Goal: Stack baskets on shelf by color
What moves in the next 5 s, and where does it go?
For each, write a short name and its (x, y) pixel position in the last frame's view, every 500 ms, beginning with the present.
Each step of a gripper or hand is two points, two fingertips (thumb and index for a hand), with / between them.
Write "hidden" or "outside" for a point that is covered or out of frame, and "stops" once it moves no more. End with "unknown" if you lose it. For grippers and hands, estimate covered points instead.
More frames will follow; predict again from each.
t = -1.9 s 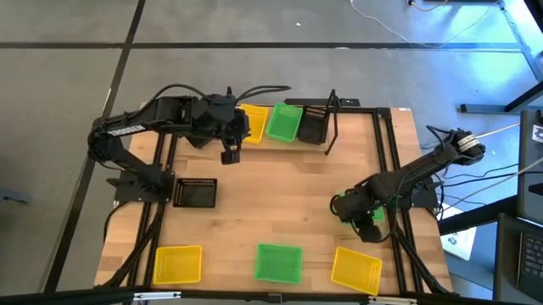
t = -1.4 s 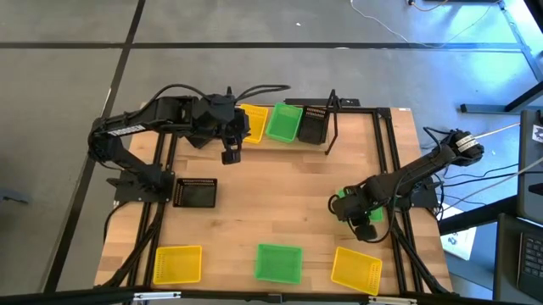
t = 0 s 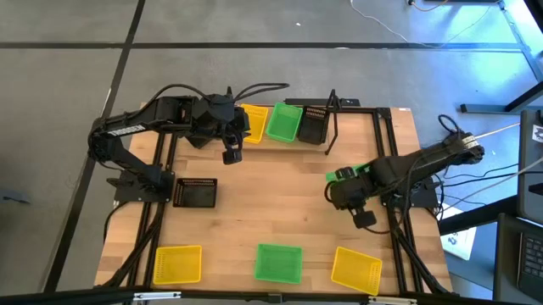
green plastic basket: (350, 183) (329, 124) (289, 104) (283, 111) (283, 116) (282, 121) stops
human hand: outside outside outside (321, 287)/(311, 296) (322, 287)/(312, 294) (323, 287)/(315, 294) (328, 295)/(322, 301) outside outside outside outside
robot's left gripper: (251, 129)/(251, 133) (251, 129)/(252, 133) (249, 127)/(250, 130) (245, 121)/(247, 125) (244, 116)/(245, 119) (244, 116)/(245, 119) (237, 119)/(239, 123) (210, 145)/(212, 148) (206, 175)/(210, 176) (214, 191)/(217, 192) (215, 193)/(218, 194)
robot's right gripper: (343, 205)/(343, 205) (318, 143)/(318, 143) (291, 127)/(291, 127) (290, 131)/(290, 131) (293, 133)/(293, 133) (293, 133)/(290, 131) (293, 130)/(290, 126) (305, 151)/(303, 147) (312, 156)/(311, 152) (313, 165)/(311, 162) (313, 166)/(310, 160)

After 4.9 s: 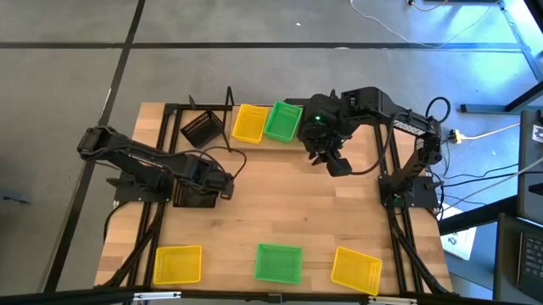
black plastic basket: (195, 192) (195, 192) (195, 192) (223, 185) (249, 180) (259, 184) stops
robot's left gripper: (213, 193)/(217, 193) (216, 193)/(219, 193) (216, 194)/(219, 195) (234, 200)/(234, 200) (253, 202)/(253, 202) (257, 202)/(257, 204) (248, 195)/(248, 199) (239, 175)/(239, 179) (229, 159)/(230, 162) stops
robot's right gripper: (313, 166)/(310, 160) (313, 166)/(310, 160) (312, 166)/(310, 160) (314, 166)/(311, 161) (314, 166)/(312, 160) (314, 166)/(312, 160) (315, 166)/(312, 161) (312, 173)/(308, 167) (282, 185)/(278, 181) (281, 189)/(277, 186) (278, 191)/(274, 188)

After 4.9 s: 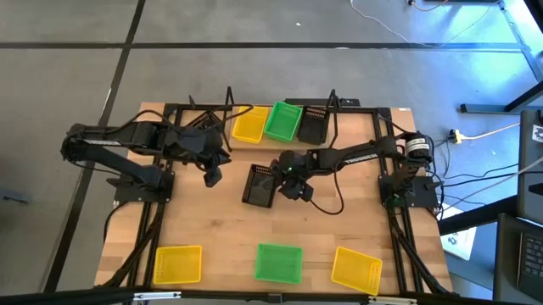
black plastic basket: (260, 186) (263, 187) (262, 184) (266, 184) (281, 172) (309, 154) (309, 125) (311, 116) stops
robot's left gripper: (231, 157)/(232, 160) (231, 157)/(232, 160) (231, 157)/(232, 160) (230, 157)/(231, 161) (230, 157)/(231, 161) (229, 148)/(231, 151) (229, 143)/(231, 147) (229, 136)/(231, 139) stops
robot's right gripper: (278, 191)/(275, 188) (277, 192)/(274, 189) (275, 192)/(274, 192) (280, 194)/(279, 194) (305, 181)/(305, 181) (325, 163)/(325, 163) (321, 133)/(321, 133) (325, 126)/(325, 126) (326, 128)/(326, 128) (321, 128)/(320, 127) (322, 129)/(322, 129)

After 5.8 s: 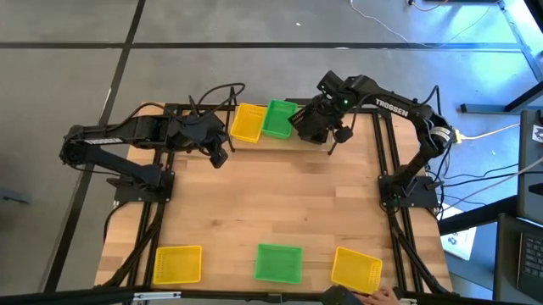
robot's left gripper: (228, 134)/(230, 137) (228, 134)/(230, 137) (228, 134)/(230, 137) (228, 134)/(231, 137) (222, 134)/(225, 137) (206, 145)/(209, 148) (207, 149)/(210, 151) (222, 177)/(224, 180) (203, 229)/(202, 233) (192, 240)/(191, 244) (192, 246)/(191, 250)
robot's right gripper: (321, 131)/(319, 128) (326, 125)/(324, 123) (323, 114)/(321, 112) (315, 121)/(313, 118) (324, 139)/(322, 136) (337, 154)/(336, 154) (337, 156)/(336, 155) (337, 156)/(337, 156) (339, 165)/(339, 164) (340, 165)/(340, 165) (343, 169)/(343, 169)

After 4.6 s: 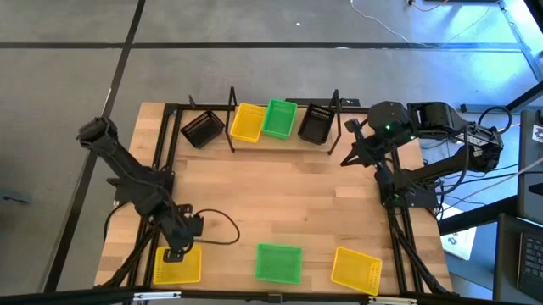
yellow plastic basket: (177, 264) (184, 263) (191, 263) (198, 262) (240, 177) (252, 121) (252, 114) (250, 116) (249, 118) stops
robot's left gripper: (190, 242)/(190, 246) (192, 246)/(192, 250) (197, 247)/(196, 251) (214, 243)/(214, 244) (248, 156)/(248, 156) (247, 90)/(247, 90) (254, 93)/(254, 93) (246, 94)/(246, 94) (244, 96)/(244, 96) stops

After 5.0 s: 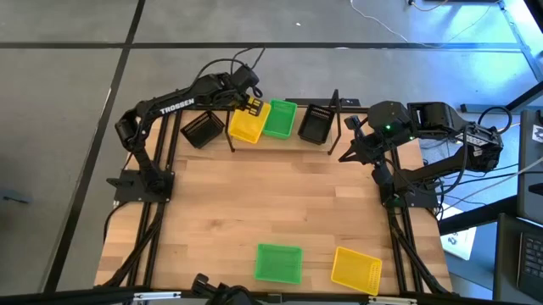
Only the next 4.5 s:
robot's left gripper: (245, 100)/(245, 100) (245, 102)/(247, 103) (270, 103)/(271, 105) (283, 124)/(284, 126) (287, 129)/(288, 131) (289, 130)/(289, 132) (287, 126)/(288, 128) (291, 129)/(292, 132) (298, 126)/(299, 128) (301, 132)/(301, 135)

